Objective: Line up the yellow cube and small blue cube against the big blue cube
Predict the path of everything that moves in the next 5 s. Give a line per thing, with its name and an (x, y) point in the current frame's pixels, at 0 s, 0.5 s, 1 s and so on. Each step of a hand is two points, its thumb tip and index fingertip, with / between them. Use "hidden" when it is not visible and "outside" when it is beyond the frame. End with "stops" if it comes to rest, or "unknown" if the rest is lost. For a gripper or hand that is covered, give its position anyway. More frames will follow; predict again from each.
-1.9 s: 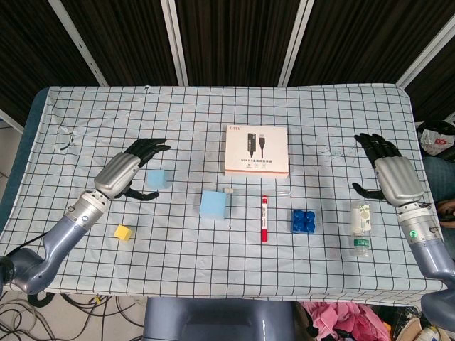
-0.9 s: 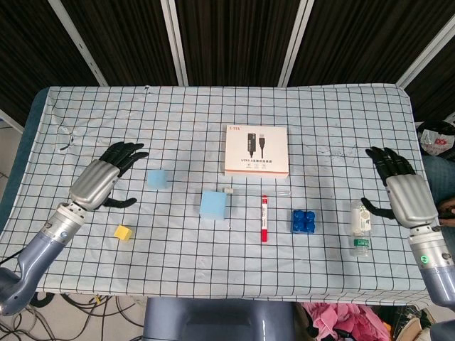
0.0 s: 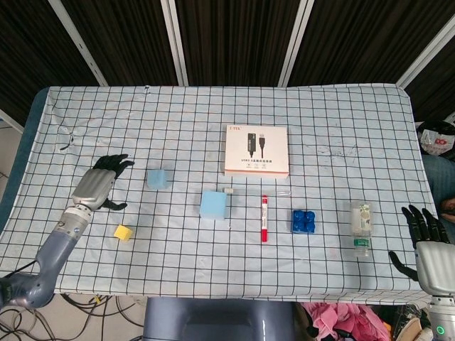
small light blue cube: (157, 180) (157, 180) (157, 180) (157, 180) (159, 179) (170, 185) (185, 197) (189, 201) (192, 202) stops
left robot hand: (127, 205)/(134, 163) (149, 191)/(154, 158) (155, 190)/(159, 163) (153, 188)/(157, 167) (155, 187)/(158, 169) (165, 194)/(170, 175) (179, 205)/(186, 187) (184, 208)/(190, 191) (188, 209)/(193, 191) (190, 209)/(196, 191) (191, 209)/(197, 190)
right robot hand: (390, 252)/(402, 207) (395, 251)/(408, 207) (395, 251)/(409, 207) (395, 251)/(408, 207) (395, 251)/(409, 207) (395, 251)/(409, 207) (396, 251)/(411, 207) (398, 251)/(413, 207) stops

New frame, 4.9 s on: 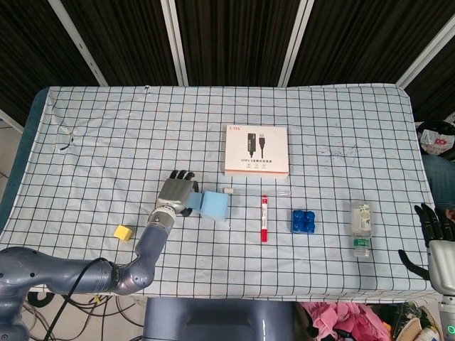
yellow cube: (123, 233) (123, 233) (123, 233) (123, 233) (123, 233) (123, 233) (123, 233) (123, 228) (134, 205) (159, 200) (177, 199)
left robot hand: (191, 209)/(197, 192) (191, 211)/(199, 184) (178, 214)/(187, 182) (146, 225)/(157, 196) (120, 241)/(133, 215) (113, 242)/(124, 221) (118, 239)/(126, 224) (119, 234)/(126, 222) (130, 211)/(136, 198) (157, 207)/(162, 193) (175, 205)/(179, 191)

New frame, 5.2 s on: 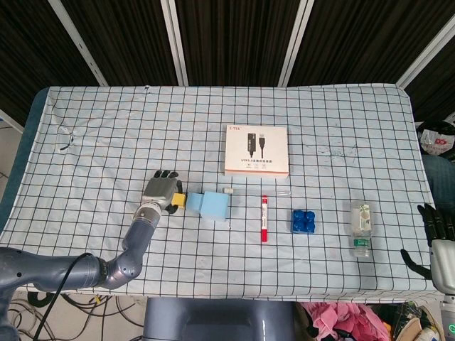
left robot hand: (176, 206)/(181, 193) (179, 207)/(184, 193) (180, 210)/(186, 186) (160, 215)/(168, 192) (156, 222)/(165, 199) (164, 224)/(172, 201) (167, 224)/(175, 201) (169, 224)/(177, 200) (154, 218)/(163, 190) (117, 222)/(126, 184) (68, 248)/(70, 205)

